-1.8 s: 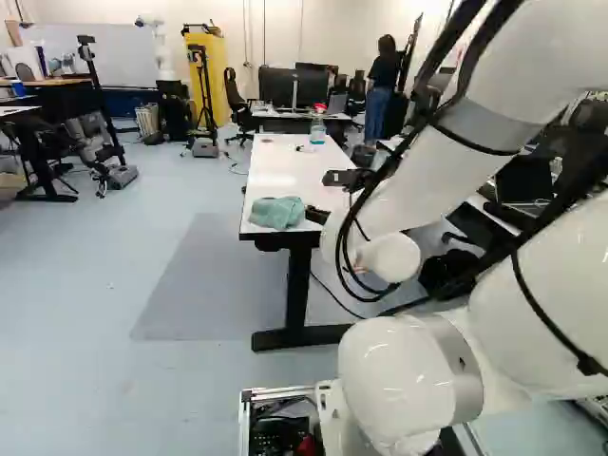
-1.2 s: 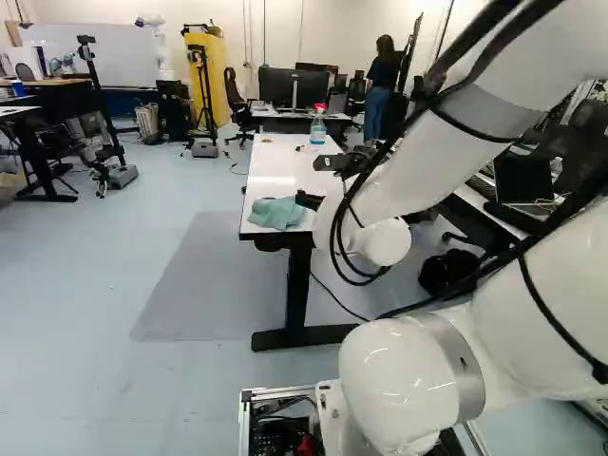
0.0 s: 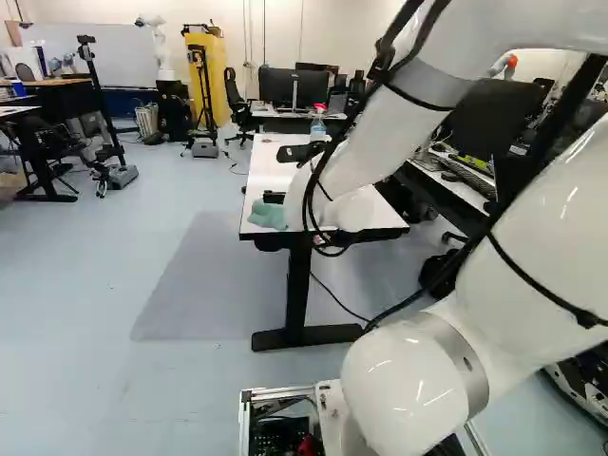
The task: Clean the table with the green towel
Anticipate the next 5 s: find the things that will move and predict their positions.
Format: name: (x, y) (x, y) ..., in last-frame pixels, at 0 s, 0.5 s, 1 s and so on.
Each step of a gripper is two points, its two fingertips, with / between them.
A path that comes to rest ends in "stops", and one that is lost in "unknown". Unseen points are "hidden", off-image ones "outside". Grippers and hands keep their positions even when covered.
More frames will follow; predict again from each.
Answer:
green towel: (276, 212) (276, 212) (276, 212) (276, 212) (277, 212) (279, 211) (280, 208) (280, 203) (282, 187) (289, 173) (300, 165)
robot's right gripper: (269, 194)/(308, 189) (260, 200)/(298, 194) (258, 205)/(294, 199) (260, 213)/(296, 206) (261, 213)/(296, 207) (269, 212)/(286, 209) (273, 209)/(281, 208) (274, 197)/(282, 196) (275, 181)/(282, 181) (283, 166)/(290, 166) (294, 158)/(301, 158)

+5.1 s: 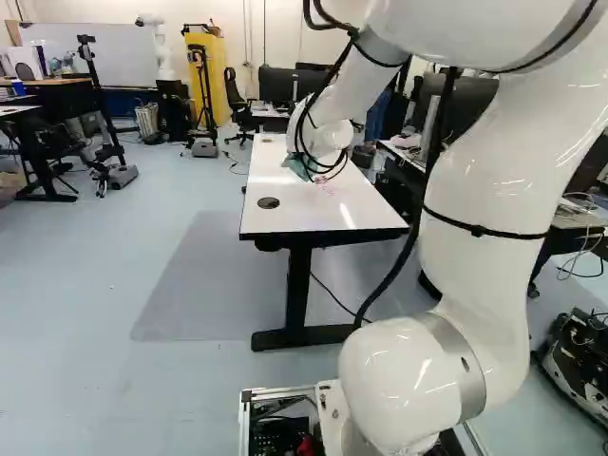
green towel: (302, 164) (311, 162) (311, 163) (312, 169) (312, 176) (312, 182) (312, 183) stops
robot's right gripper: (296, 157)/(304, 157) (305, 154)/(312, 154) (305, 157)/(312, 157) (305, 163)/(312, 163) (306, 169)/(313, 169) (306, 175)/(313, 175) (306, 178)/(313, 178) (306, 181)/(313, 181) (306, 186)/(313, 186) stops

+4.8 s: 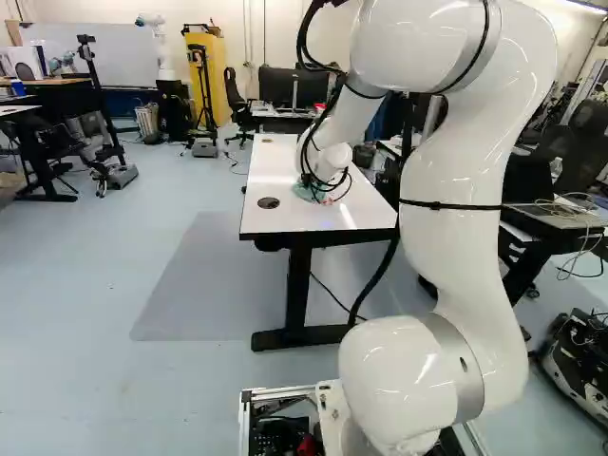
green towel: (311, 188) (315, 186) (320, 184) (330, 183) (339, 184) (341, 189) (339, 194) (329, 195) (318, 192) (314, 186) (320, 183)
robot's right gripper: (306, 186)/(313, 186) (307, 184)/(314, 184) (316, 181)/(323, 181) (327, 180)/(333, 180) (338, 181)/(344, 182) (339, 186)/(346, 187) (335, 191)/(342, 192) (324, 192)/(331, 193) (312, 189)/(319, 189) (309, 184)/(316, 184) (315, 180)/(321, 181)

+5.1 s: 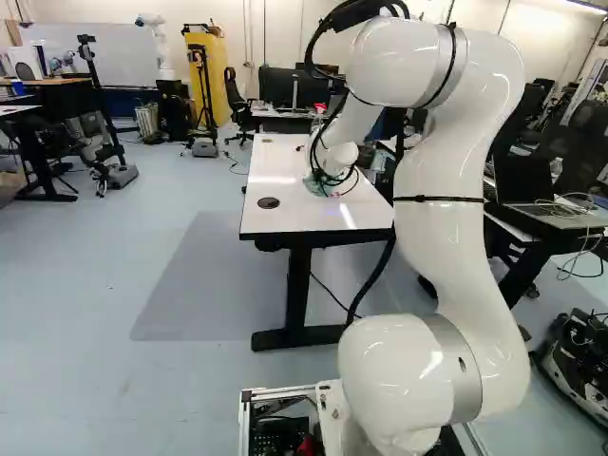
green towel: (321, 182) (331, 182) (335, 185) (339, 188) (336, 193) (333, 195) (326, 193) (315, 194) (304, 195) (298, 193) (297, 185)
robot's right gripper: (317, 180)/(323, 180) (327, 179)/(334, 180) (337, 182)/(344, 182) (337, 187)/(344, 187) (330, 191)/(337, 191) (329, 189)/(336, 190) (322, 187)/(330, 187) (311, 187)/(318, 187) (298, 192)/(305, 191) (294, 187)/(302, 187) (294, 179)/(301, 179)

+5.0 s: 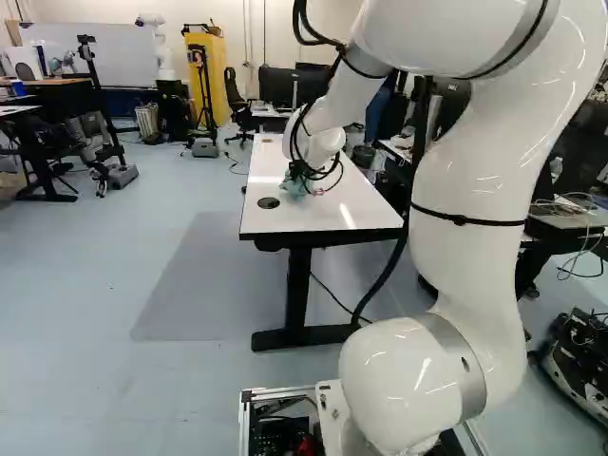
green towel: (297, 185) (303, 186) (304, 188) (305, 190) (305, 190) (305, 190) (306, 189) (311, 188) (322, 188) (328, 192) (333, 196)
robot's right gripper: (294, 179)/(301, 179) (300, 180)/(307, 180) (299, 184)/(306, 184) (299, 186)/(306, 186) (300, 189)/(307, 189) (300, 189)/(307, 189) (300, 188)/(307, 188) (308, 186)/(315, 186) (320, 185)/(327, 186) (329, 189)/(336, 190) (331, 195)/(338, 196)

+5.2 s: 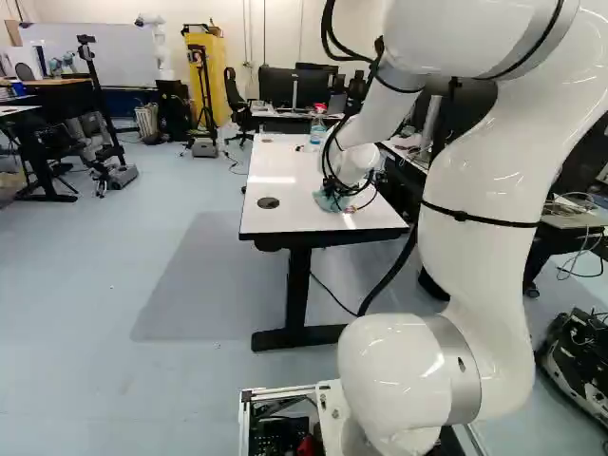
green towel: (332, 198) (320, 199) (312, 195) (311, 190) (318, 187) (330, 186) (338, 190) (339, 195) (331, 199) (331, 199) (330, 204)
robot's right gripper: (328, 197)/(335, 197) (316, 198)/(323, 198) (308, 194)/(315, 194) (307, 188)/(314, 188) (316, 185)/(322, 185) (327, 185)/(334, 185) (335, 189)/(342, 189) (336, 195)/(343, 195) (327, 198)/(334, 198) (328, 194)/(335, 194) (327, 199)/(335, 200)

